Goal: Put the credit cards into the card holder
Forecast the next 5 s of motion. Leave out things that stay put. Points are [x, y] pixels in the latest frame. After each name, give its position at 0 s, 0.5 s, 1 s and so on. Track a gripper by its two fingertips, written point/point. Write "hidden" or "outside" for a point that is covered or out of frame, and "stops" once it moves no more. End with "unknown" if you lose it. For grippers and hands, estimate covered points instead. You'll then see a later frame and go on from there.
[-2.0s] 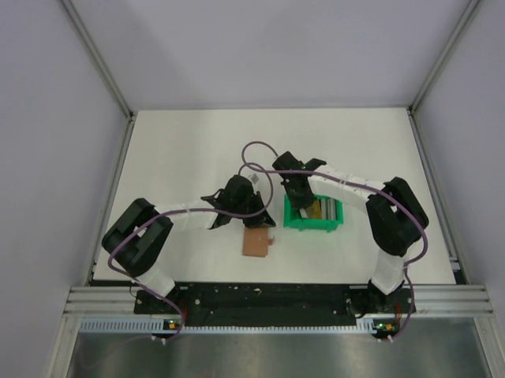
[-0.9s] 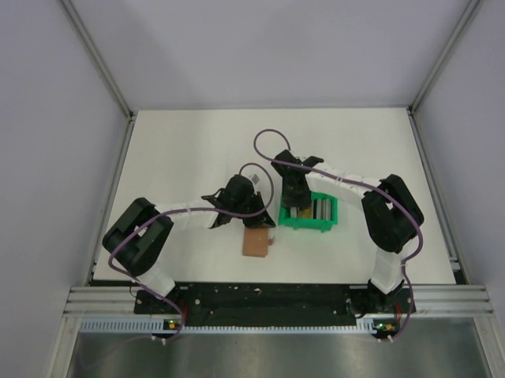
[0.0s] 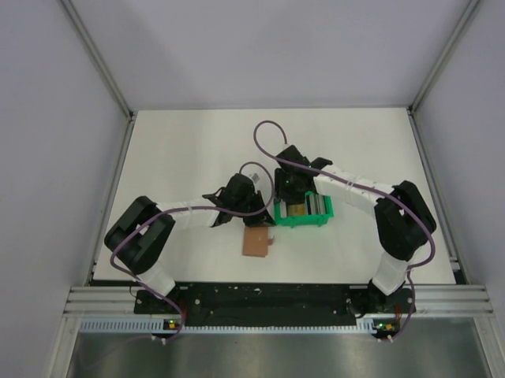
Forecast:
robot's left gripper: [274, 223]/[274, 223] [268, 216]/[269, 216] [265, 215]/[266, 215] [267, 215]/[270, 215] [279, 213]/[282, 212] [282, 213]/[284, 211] stops
robot's right gripper: [275, 203]/[287, 203] [286, 205]/[298, 205] [312, 203]/[324, 204] [313, 198]/[327, 197] [290, 201]/[305, 202] [283, 201]/[298, 203] [282, 205]/[295, 208] [284, 205]/[294, 207] [285, 205]/[294, 206] [286, 204]/[295, 206] [290, 205]/[292, 206]

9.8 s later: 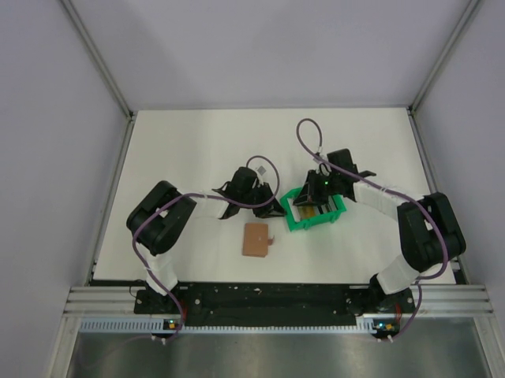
black credit card: hidden hidden [301, 209] [303, 208] [304, 206] [304, 202] [301, 197] [275, 222] [272, 233] [276, 237] [270, 238]
robot's left gripper: [285, 214]/[286, 213] [285, 214]/[286, 213] [285, 214]/[286, 213] [285, 214]/[286, 213] [285, 213]/[287, 213] [279, 212]/[285, 210] [262, 206]/[278, 202] [208, 224]/[231, 215] [220, 235]/[220, 235] [233, 238]/[233, 238] [237, 240]/[237, 240]
robot's right gripper: [293, 204]/[294, 204] [294, 204]/[295, 205] [299, 202]/[300, 203] [307, 207]/[308, 208] [302, 210]/[303, 210] [306, 197]/[306, 197] [306, 191]/[306, 191] [273, 224]/[273, 224] [273, 230]/[273, 230] [277, 234]/[277, 234] [270, 235]/[270, 235]

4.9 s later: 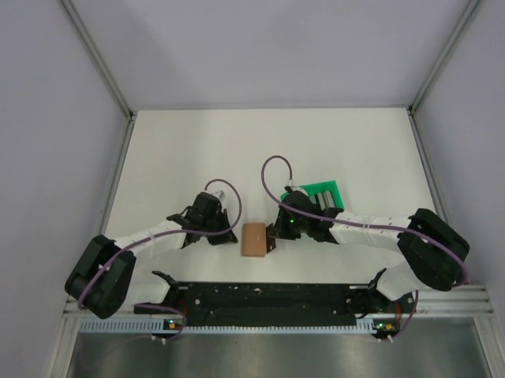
brown leather card holder: [254, 240] [250, 239] [247, 239] [243, 239] [240, 240] [239, 241] [241, 241] stops
black credit card: [271, 238] [264, 235] [255, 237] [247, 239] [241, 240] [242, 240] [245, 238] [262, 227] [265, 232] [261, 233] [245, 230]
robot's left gripper: [237, 240]/[237, 240] [237, 241]/[237, 241] [238, 240]/[238, 240] [229, 238]/[229, 238] [206, 231]/[216, 227] [209, 244]/[223, 239] [221, 245]/[221, 245] stops
robot's right gripper: [270, 235]/[270, 235] [262, 233]/[262, 233] [246, 233]/[246, 233] [243, 238]/[243, 238] [242, 238]/[242, 238] [243, 238]/[243, 238] [244, 236]/[244, 236] [263, 222]/[263, 222] [266, 229]/[266, 229] [261, 232]/[261, 232] [241, 227]/[241, 227]

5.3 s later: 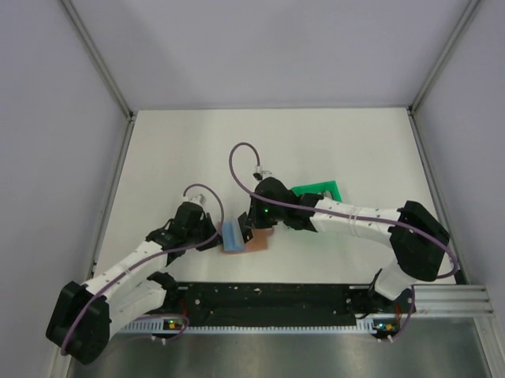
brown leather card holder: [244, 237] [244, 236] [244, 236] [247, 234] [250, 233] [253, 232] stops
black credit card: [245, 228] [243, 230] [248, 234] [254, 234] [256, 230] [259, 227] [260, 228] [260, 229] [258, 229] stops
robot's left gripper: [223, 241]/[223, 241] [224, 239]/[224, 239] [224, 240]/[224, 240] [227, 240]/[227, 240] [233, 236]/[233, 236] [234, 236]/[234, 236] stops
robot's right gripper: [245, 224]/[245, 224] [237, 225]/[237, 225] [249, 229]/[249, 229] [252, 232]/[252, 232] [257, 223]/[257, 223] [262, 222]/[262, 222] [259, 225]/[259, 225] [261, 226]/[261, 226] [262, 226]/[262, 226] [259, 225]/[259, 225] [255, 227]/[256, 227]

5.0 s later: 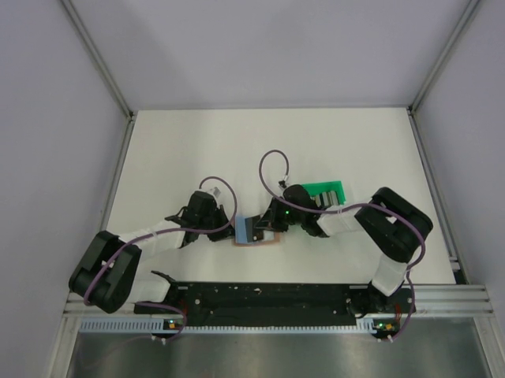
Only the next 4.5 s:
black credit card: [254, 228] [256, 229] [250, 230] [247, 231] [245, 233] stops
robot's right gripper: [255, 227]/[256, 227] [257, 227]/[264, 229] [251, 231]/[258, 232] [250, 231]/[255, 232] [270, 205]/[283, 206] [299, 202]/[314, 205] [300, 207]/[309, 208] [294, 204]/[299, 205] [284, 199]/[290, 200] [279, 200]/[286, 200]

